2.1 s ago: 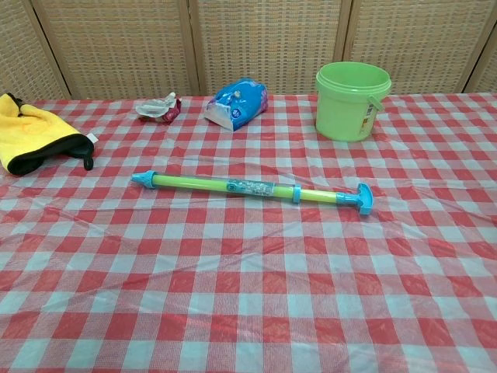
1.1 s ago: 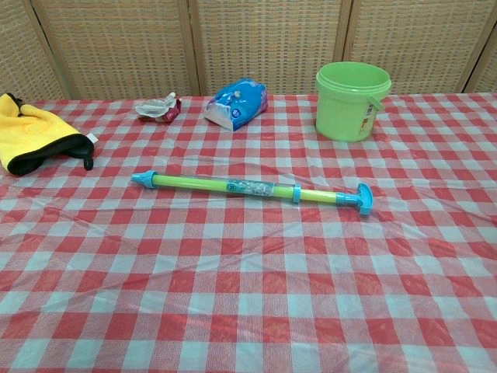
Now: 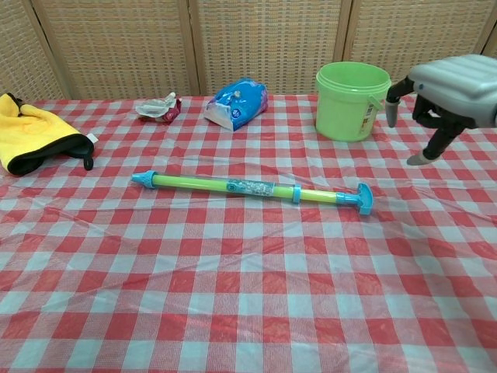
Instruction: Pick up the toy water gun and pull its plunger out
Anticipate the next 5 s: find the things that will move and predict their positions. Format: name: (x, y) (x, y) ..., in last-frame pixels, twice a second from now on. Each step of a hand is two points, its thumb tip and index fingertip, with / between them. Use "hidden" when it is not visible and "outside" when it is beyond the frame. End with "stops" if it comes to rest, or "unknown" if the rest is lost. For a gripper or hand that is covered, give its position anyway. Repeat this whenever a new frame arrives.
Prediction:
green and blue toy water gun: (252, 189) (252, 189) (252, 189) (252, 189) (253, 191) (254, 195) (249, 190) (241, 185) (238, 181) (221, 160) (221, 156)
left robot hand: outside outside outside outside outside outside outside outside (0, 148)/(17, 86) (7, 137)/(59, 75) (109, 147)/(136, 96)
right robot hand: (408, 162)/(391, 126) (371, 181)/(359, 154) (345, 196)/(333, 173) (339, 204)/(328, 182) (343, 206)/(338, 188) (349, 207)/(348, 193) (354, 191)/(346, 177) (341, 182)/(339, 168) (335, 176)/(335, 162) (323, 158)/(323, 143) (322, 154)/(322, 139)

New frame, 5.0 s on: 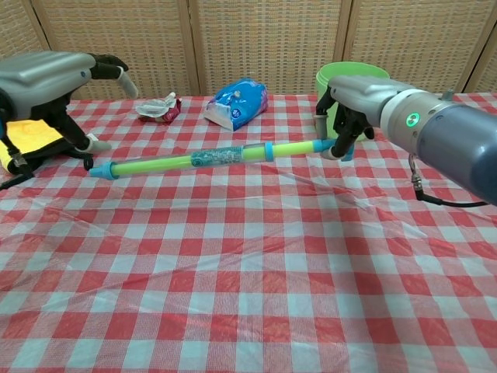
green and blue toy water gun: (221, 156) (211, 150) (211, 155) (212, 158) (217, 167) stops
left robot hand: (109, 147)/(136, 96) (132, 157)/(148, 122) (145, 165)/(156, 136) (153, 172)/(162, 145) (158, 185)/(167, 158) (165, 189)/(172, 162) (168, 189)/(176, 176) (165, 190)/(174, 178) (167, 192)/(176, 177) (165, 210)/(176, 169) (169, 201)/(173, 180)
right robot hand: (322, 154)/(322, 139) (313, 148)/(314, 133) (313, 148)/(313, 133) (313, 147)/(313, 133) (314, 147)/(314, 132) (311, 148)/(311, 133) (312, 149)/(312, 134) stops

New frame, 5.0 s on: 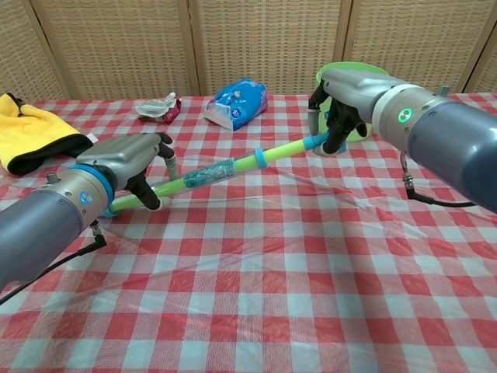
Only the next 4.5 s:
green and blue toy water gun: (217, 170) (214, 166) (210, 156) (211, 147) (212, 143) (213, 140) (217, 136) (232, 136) (261, 156) (278, 180)
left robot hand: (169, 201)/(173, 180) (165, 194)/(170, 173) (155, 183)/(159, 163) (142, 175)/(146, 155) (129, 170)/(134, 150) (117, 169)/(122, 151) (106, 167)/(109, 151) (105, 169)/(108, 153) (113, 183)/(125, 141) (109, 200)/(134, 117)
right robot hand: (315, 150)/(315, 135) (314, 149)/(315, 134) (317, 140)/(319, 125) (329, 133)/(332, 119) (345, 130)/(348, 115) (363, 126)/(365, 111) (389, 118)/(393, 103) (421, 115)/(425, 99) (451, 126)/(451, 103) (465, 138)/(461, 103)

